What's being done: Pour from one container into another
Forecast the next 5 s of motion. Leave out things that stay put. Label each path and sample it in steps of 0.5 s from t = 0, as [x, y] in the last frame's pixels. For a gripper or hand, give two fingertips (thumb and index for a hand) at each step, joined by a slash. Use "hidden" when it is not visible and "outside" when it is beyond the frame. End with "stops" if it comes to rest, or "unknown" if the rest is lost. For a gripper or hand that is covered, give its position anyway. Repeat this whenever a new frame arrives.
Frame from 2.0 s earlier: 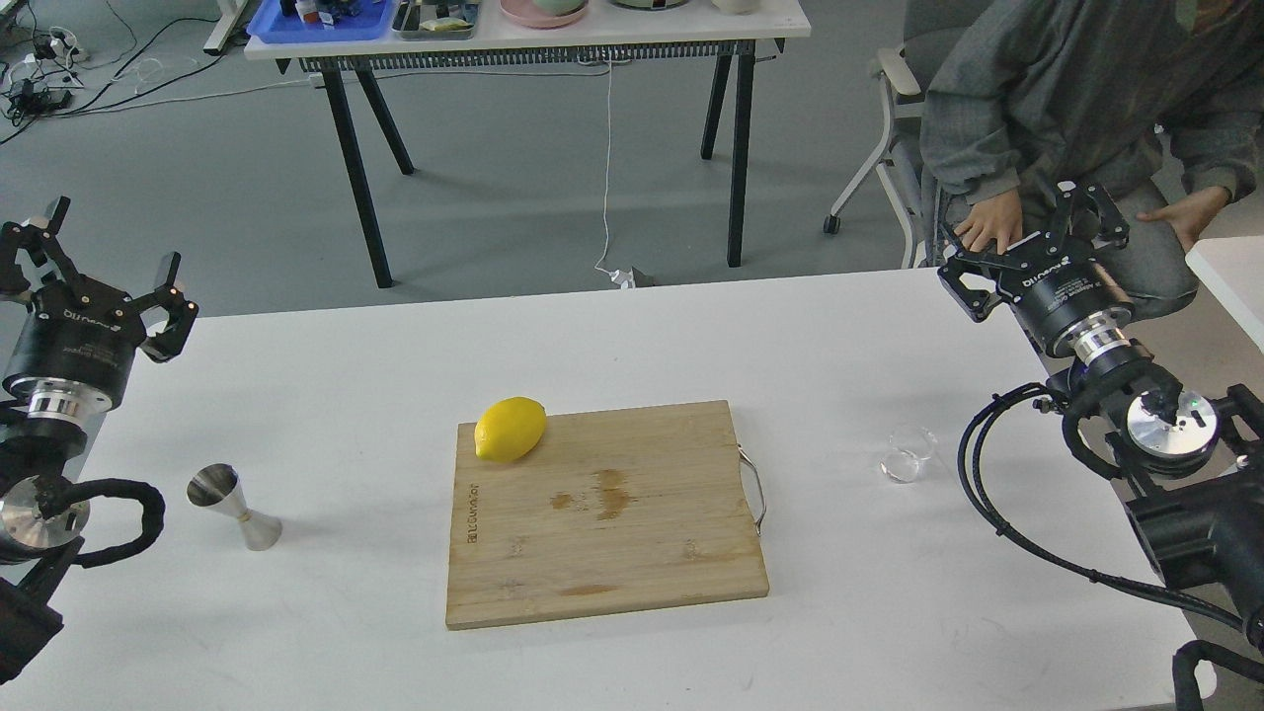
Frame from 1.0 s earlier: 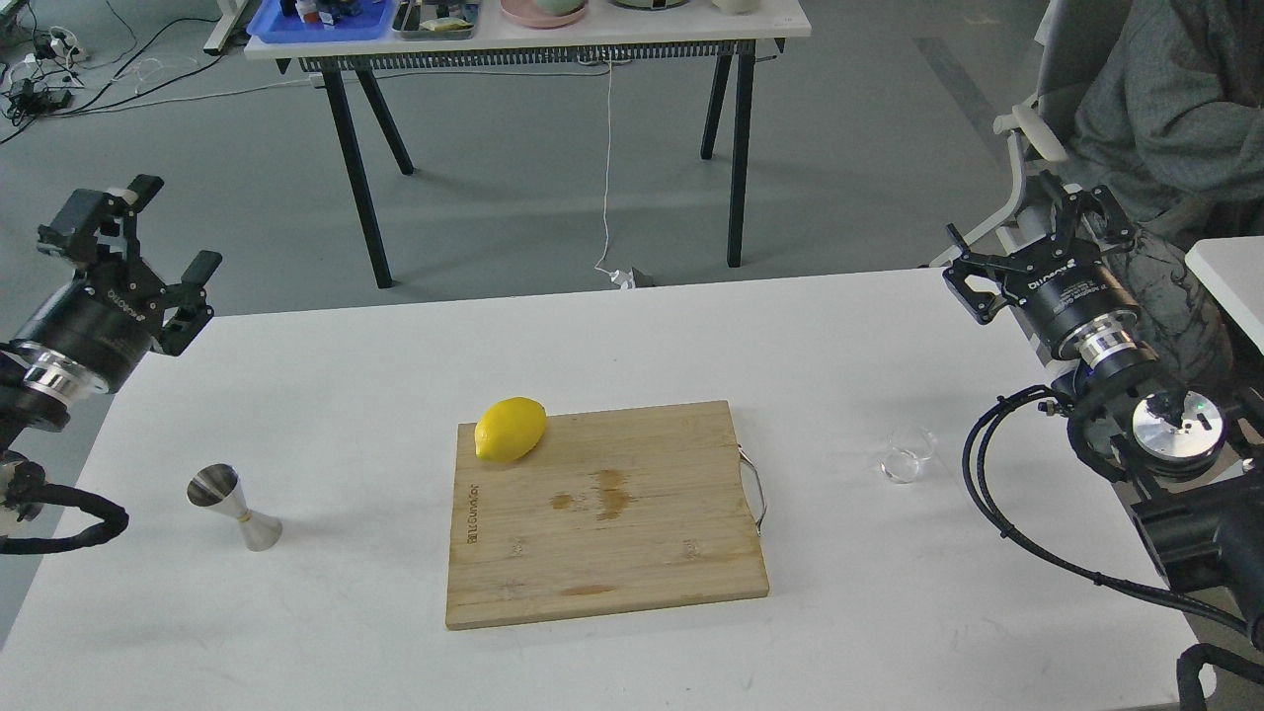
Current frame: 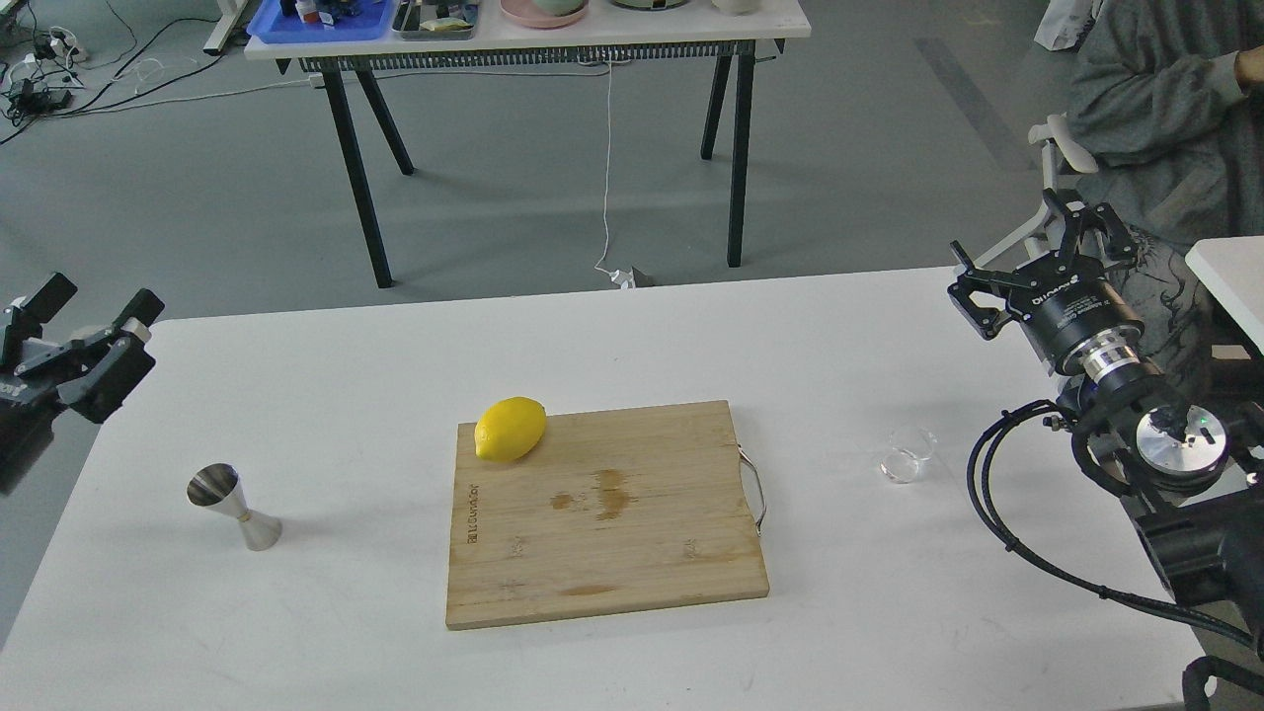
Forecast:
steel jigger: [235, 508] [235, 508] [235, 508] [235, 508] [232, 505] [227, 500] [221, 496] [302, 479] [455, 458] [608, 437] [569, 460]
robot's left gripper: [143, 285]/[60, 272] [194, 472]/[119, 462] [247, 524]/[176, 520] [257, 536]/[187, 537] [281, 512]/[212, 513] [267, 490]/[225, 492] [241, 486]/[239, 486] [261, 318]/[259, 318] [561, 303]/[559, 302] [639, 425]/[637, 423] [577, 462]/[571, 457]
robot's right gripper: [1033, 195]/[950, 241] [1034, 199]/[951, 245] [1034, 199]/[951, 244] [1035, 197]/[951, 243] [1040, 195]/[956, 241] [1043, 194]/[959, 239] [1043, 194]/[959, 240] [1048, 197]/[964, 242] [1110, 113]/[1020, 167] [1107, 89]/[1015, 144] [1090, 111]/[1002, 165]

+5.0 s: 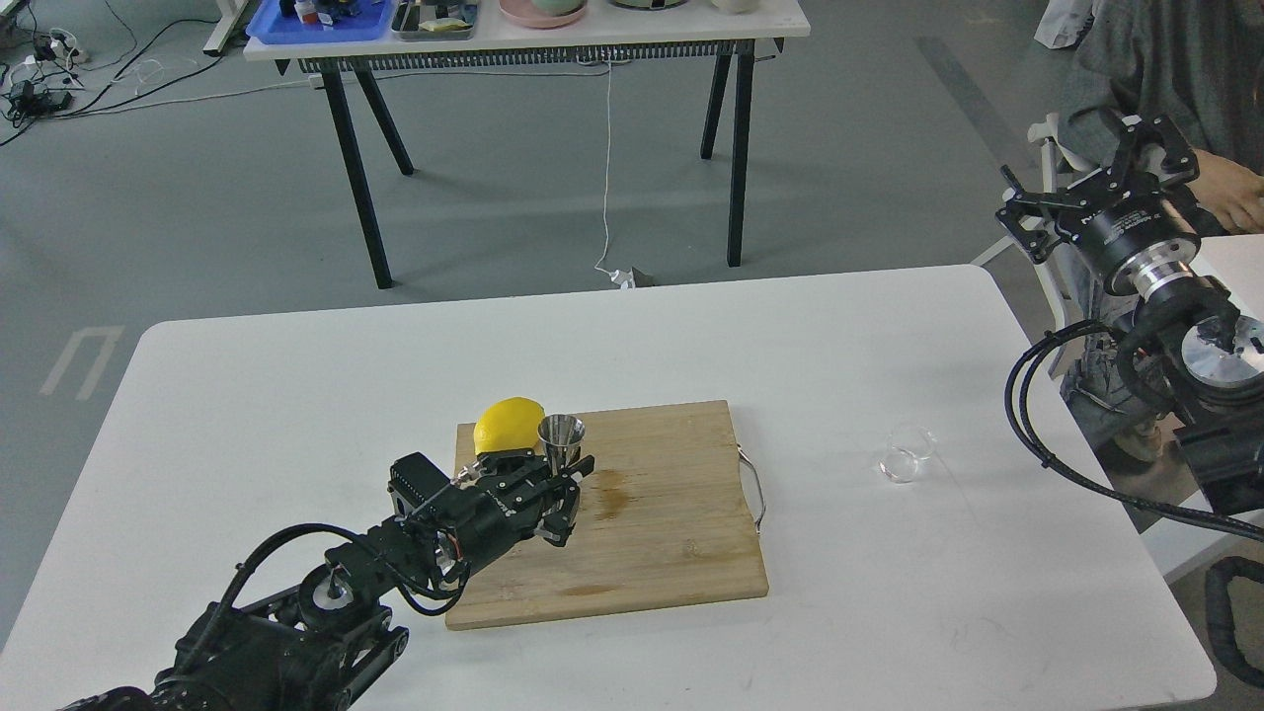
steel jigger: [565, 462] [583, 456] [600, 452] [599, 470] [601, 483] stops
human hand on the left: [1262, 203]/[1254, 229] [1262, 203]/[1258, 229] [1262, 201]/[1258, 229] [1262, 201]/[1258, 229] [1257, 201]/[1257, 228] [1253, 195]/[1255, 225] [1261, 183]/[1258, 218] [1262, 169]/[1258, 201] [1262, 158]/[1259, 188] stops
robot's left gripper: [577, 462]/[571, 457] [595, 457]/[587, 451] [622, 453]/[608, 441] [626, 464]/[605, 445] [634, 482]/[587, 441] [637, 511]/[587, 462] [633, 524]/[582, 476] [603, 524]/[552, 478] [552, 526]/[503, 482] [352, 386]/[298, 387] [240, 315]/[241, 372]
robot's right gripper: [1090, 113]/[1001, 167] [1092, 127]/[1004, 179] [1089, 129]/[1001, 181] [1089, 129]/[1001, 181] [1091, 127]/[1003, 180] [1094, 126]/[1005, 178] [1094, 125]/[1005, 177] [1095, 124]/[1006, 176] [1096, 124]/[1006, 176] [1083, 132]/[996, 182] [1081, 170]/[996, 217]

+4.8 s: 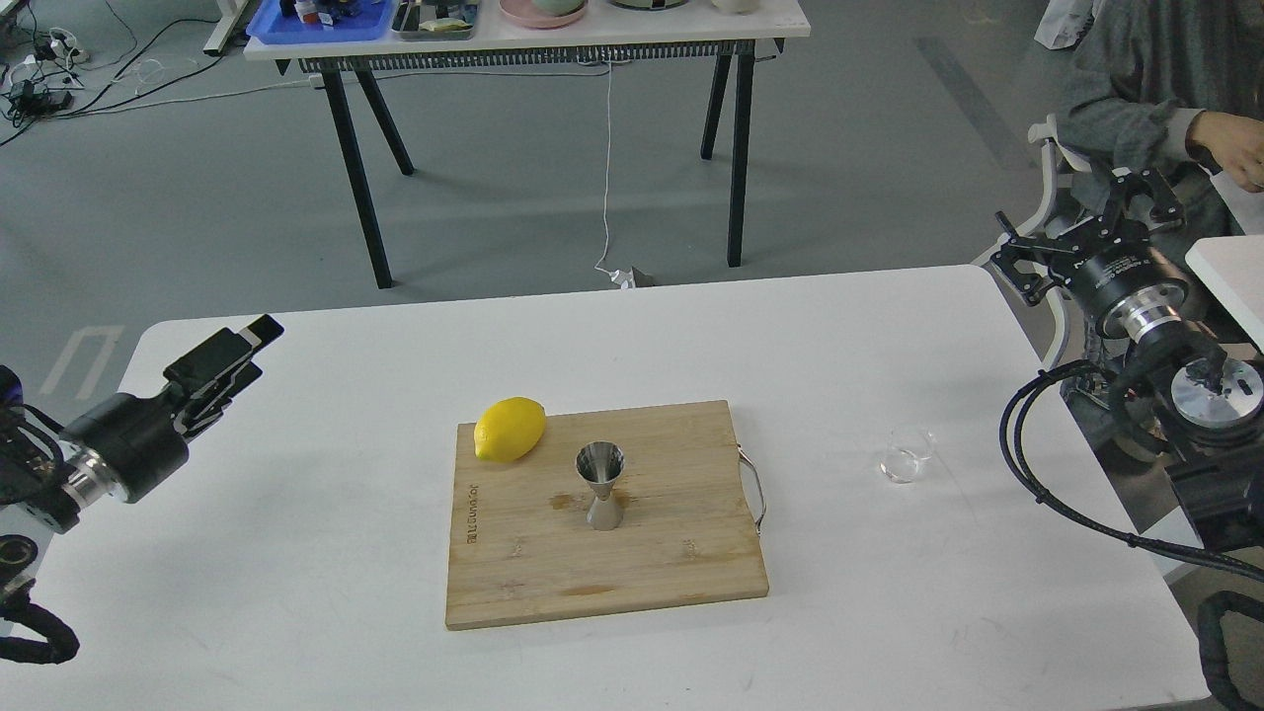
robot's left gripper: [274, 335]/[247, 372] [160, 255]/[190, 323] [171, 269]/[201, 337] [193, 279]/[221, 346] [206, 297]/[232, 363] [201, 302]/[226, 368] [204, 303]/[230, 369] [206, 304]/[232, 370] [211, 309]/[237, 375] stops
robot's right gripper: [1081, 163]/[996, 211] [1035, 170]/[952, 217] [1067, 171]/[975, 188] [1015, 305]/[937, 316] [962, 395]/[891, 414] [949, 413]/[879, 435] [954, 424]/[884, 447] [946, 445]/[877, 467] [932, 451]/[865, 474] [930, 445]/[873, 464] [915, 445]/[871, 460]

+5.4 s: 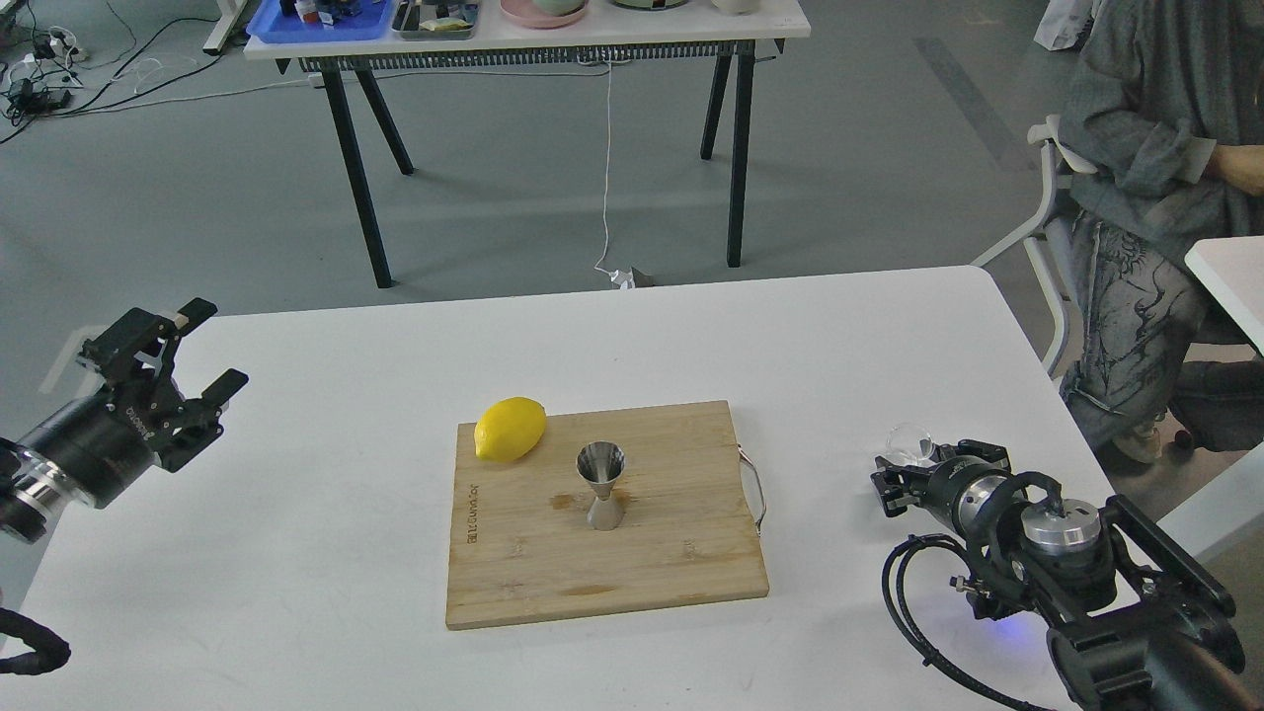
small clear glass cup: [909, 454] [882, 428] [846, 398] [810, 368] [718, 366] [651, 375] [639, 381] [630, 394] [620, 404] [613, 407] [606, 412]
robot's left gripper: [214, 317]/[240, 383] [209, 320]/[234, 385] [207, 320]/[233, 385] [224, 327]/[248, 392] [237, 332]/[258, 396] [257, 343]/[276, 406] stops
robot's right gripper: [912, 444]/[873, 459] [904, 440]/[876, 450] [885, 427]/[859, 438] [800, 352]/[777, 372] [689, 332]/[674, 361] [650, 353]/[644, 385] [632, 350]/[633, 383] [624, 369]/[631, 398] [612, 376]/[625, 402] [603, 376]/[618, 401] [595, 385]/[613, 406]

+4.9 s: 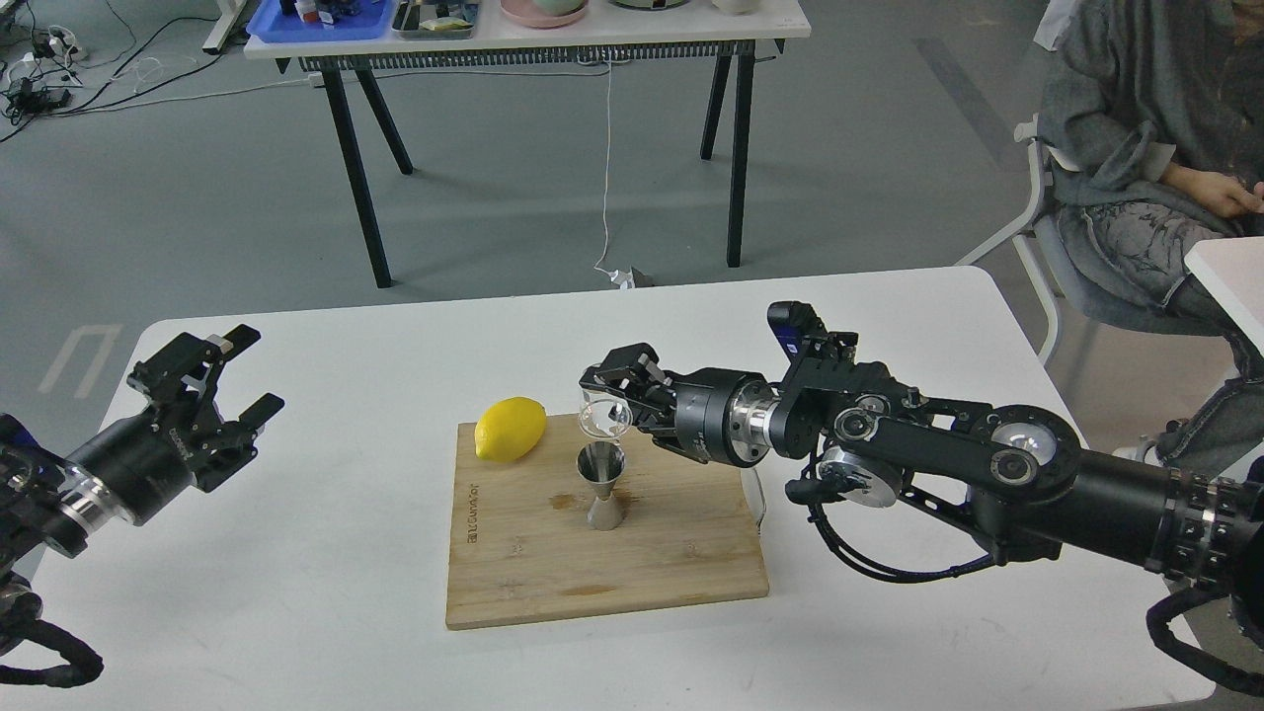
small clear glass cup: [606, 411] [602, 412] [587, 407] [574, 411] [571, 409] [568, 409] [569, 412] [583, 372] [640, 333] [842, 319] [943, 407]
human hand on the right: [1256, 186]/[1250, 201] [1239, 165]/[1232, 198] [1228, 174]/[1217, 201] [1228, 174]/[1217, 201] [1228, 174]/[1217, 201] [1228, 174]/[1217, 202] [1228, 176]/[1217, 203] outside outside outside outside
robot's right gripper: [597, 381]/[614, 403] [591, 384]/[610, 403] [572, 387]/[591, 405] [562, 397]/[584, 412] [562, 393]/[585, 406] [558, 394]/[580, 403] [556, 409]/[579, 416] [568, 353]/[584, 373] [610, 306]/[596, 336] [859, 297]/[830, 305] [942, 400]/[913, 401]

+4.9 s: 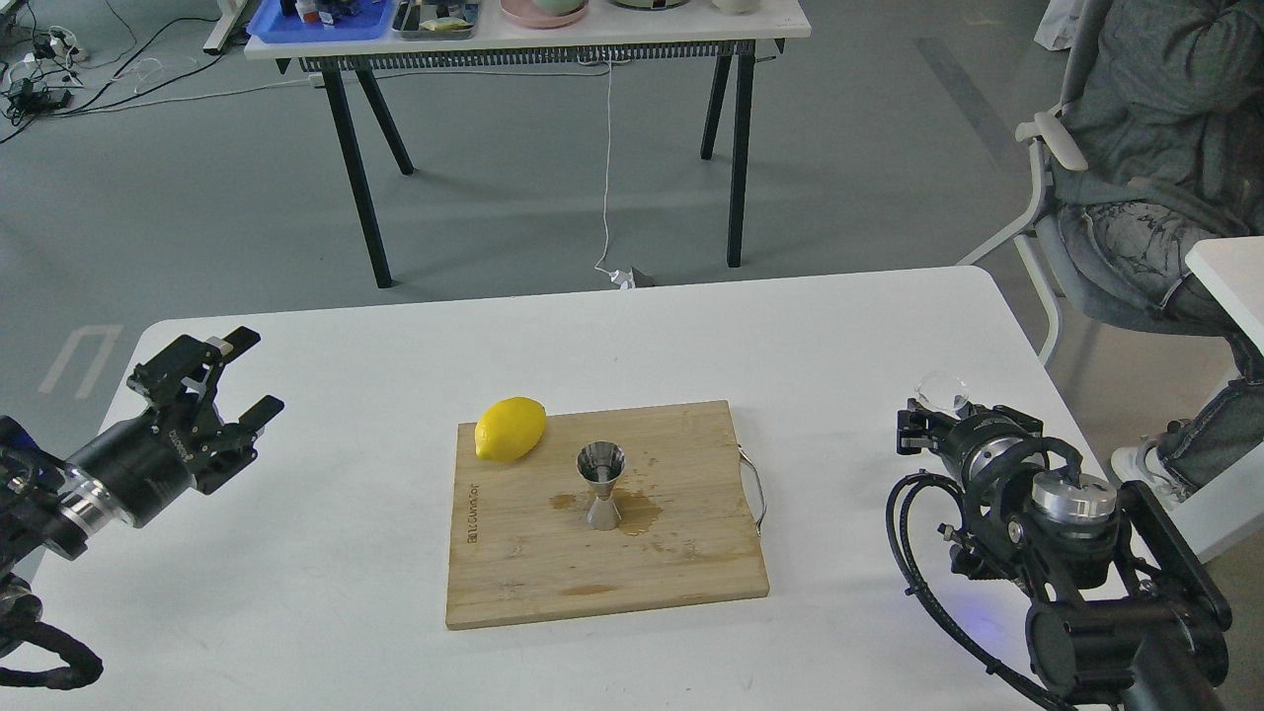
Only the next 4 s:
small clear glass cup: [942, 403] [950, 424] [945, 437] [932, 444] stops
robot's left gripper: [256, 346]/[275, 409] [262, 348]/[280, 411] [262, 348]/[280, 411] [262, 348]/[280, 411] [261, 347]/[279, 411] [262, 348]/[280, 411] [258, 337]/[277, 400] [219, 196]/[255, 267] [207, 152]/[250, 226]
robot's right gripper: [935, 396]/[907, 397] [950, 423]/[922, 423] [946, 433]/[910, 434] [942, 433]/[897, 436] [958, 434]/[888, 440] [968, 417]/[893, 424] [951, 331]/[876, 354] [890, 162]/[820, 217] [898, 127]/[828, 191]

